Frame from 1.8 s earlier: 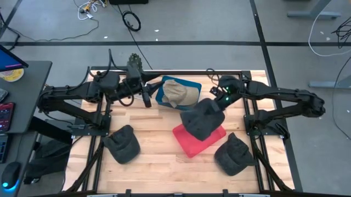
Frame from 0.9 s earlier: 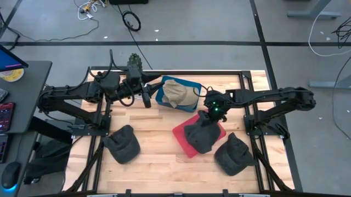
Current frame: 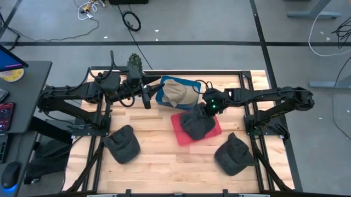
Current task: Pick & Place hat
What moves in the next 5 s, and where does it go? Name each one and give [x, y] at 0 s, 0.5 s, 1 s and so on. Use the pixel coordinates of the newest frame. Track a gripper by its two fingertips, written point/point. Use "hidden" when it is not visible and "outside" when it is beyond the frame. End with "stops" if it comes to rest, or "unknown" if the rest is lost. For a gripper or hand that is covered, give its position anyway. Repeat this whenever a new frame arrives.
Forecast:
black baseball cap: [197, 123] [197, 124] [194, 126] [190, 127] [192, 127] [195, 127] stops
robot's right gripper: [199, 116]/[199, 116] [199, 120]/[199, 120] [193, 120]/[193, 120] [190, 123]/[191, 123] [189, 126]/[195, 125] [193, 127]/[202, 125] [205, 126]/[213, 123] [214, 123]/[222, 121] [229, 136]/[236, 132] [236, 143]/[244, 138] [240, 149]/[248, 145]

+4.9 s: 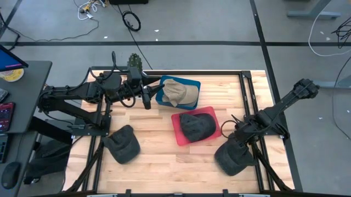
black baseball cap: [234, 155] [234, 156] [234, 156] [234, 156] [234, 156] [234, 156] [234, 156] [234, 157] [232, 156] [230, 152] [238, 137]
robot's right gripper: [242, 149]/[249, 144] [238, 148]/[245, 145] [236, 151]/[242, 149] [234, 152]/[234, 152] [233, 155]/[234, 154] [233, 151]/[242, 149] [235, 148]/[246, 147] [231, 153]/[241, 153] [236, 152]/[236, 152] [234, 147]/[235, 147] [236, 133]/[236, 133]

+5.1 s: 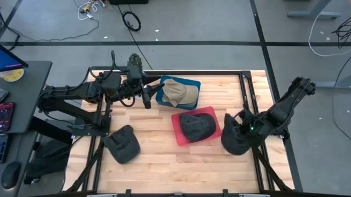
black baseball cap: [239, 135] [216, 119] [201, 94] [195, 101] [189, 115] [186, 113] [186, 112] [187, 113] [188, 106] [190, 95] [192, 73]
robot's left gripper: [161, 77]/[164, 84] [161, 77]/[164, 83] [161, 77]/[164, 83] [165, 78]/[167, 81] [173, 87]/[173, 90] [177, 97]/[178, 100] [181, 103]/[183, 106] [182, 104]/[182, 105] [185, 102]/[185, 102] [186, 83]/[186, 84] [180, 63]/[180, 63]
robot's right gripper: [234, 131]/[234, 131] [227, 114]/[227, 114] [216, 94]/[216, 94] [210, 95]/[210, 95] [198, 109]/[198, 109] [193, 105]/[193, 105] [194, 103]/[194, 103] [195, 104]/[195, 104] [204, 112]/[202, 107] [220, 105]/[222, 98] [211, 87]/[213, 88]

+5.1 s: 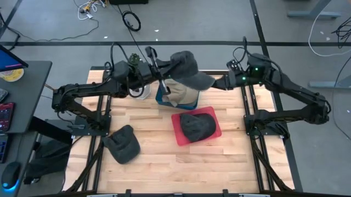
black baseball cap: [190, 72] [186, 64] [180, 60] [182, 61] [184, 62] [187, 62] [190, 64] [195, 79] [202, 100] [206, 118] [203, 123]
robot's left gripper: [179, 61]/[179, 61] [174, 54]/[175, 54] [169, 49]/[169, 49] [171, 51]/[171, 51] [174, 55]/[174, 55] [174, 55]/[176, 59] [166, 59]/[171, 72] [160, 61]/[162, 75] stops
robot's right gripper: [209, 84]/[209, 86] [206, 80]/[202, 89] [204, 74]/[201, 83] [204, 63]/[198, 73] [201, 63]/[198, 69] [201, 65]/[201, 65] [206, 64]/[206, 64] [209, 88]/[209, 88] [216, 108]/[216, 108] [216, 115]/[216, 115] [214, 119]/[214, 119]

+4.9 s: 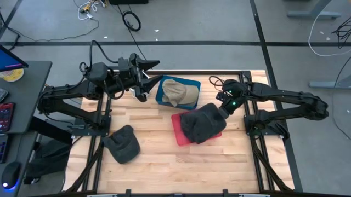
black baseball cap: [204, 123] [198, 124] [196, 123] stops
robot's left gripper: [160, 62]/[163, 75] [160, 62]/[163, 75] [160, 62]/[163, 75] [160, 62]/[163, 75] [170, 67]/[173, 79] [170, 68]/[174, 80] [170, 68]/[174, 81] [171, 87]/[173, 97] [151, 129]/[151, 130] [135, 127]/[135, 130] [126, 129]/[124, 139]
robot's right gripper: [215, 119]/[215, 119] [207, 117]/[207, 117] [205, 118]/[205, 118] [202, 119]/[202, 119] [202, 119]/[204, 119] [202, 120]/[209, 119] [214, 116]/[220, 115] [223, 114]/[223, 114] [223, 117]/[224, 117] [223, 120]/[225, 119] [222, 121]/[224, 118]

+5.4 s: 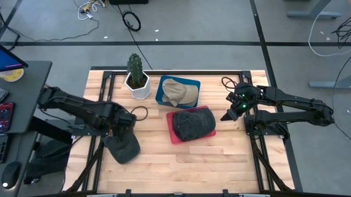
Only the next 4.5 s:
black baseball cap: [123, 144] [123, 144] [123, 144] [128, 141] [134, 139] [139, 133] [148, 121] [160, 103] [165, 88] [163, 82]
robot's left gripper: [121, 130]/[119, 138] [118, 129]/[116, 138] [124, 128]/[125, 138] [126, 128]/[130, 137] [131, 130]/[135, 133] [142, 129]/[142, 129] [152, 118]/[152, 118] [156, 104]/[156, 104] [158, 80]/[158, 80] [157, 74]/[157, 74]
robot's right gripper: [221, 120]/[224, 118] [218, 121]/[221, 119] [216, 120]/[219, 118] [216, 120]/[219, 118] [217, 121]/[219, 119] [216, 121]/[219, 119] [215, 121]/[217, 118] [212, 118]/[213, 116] [206, 97]/[204, 95] [199, 90]/[193, 88]

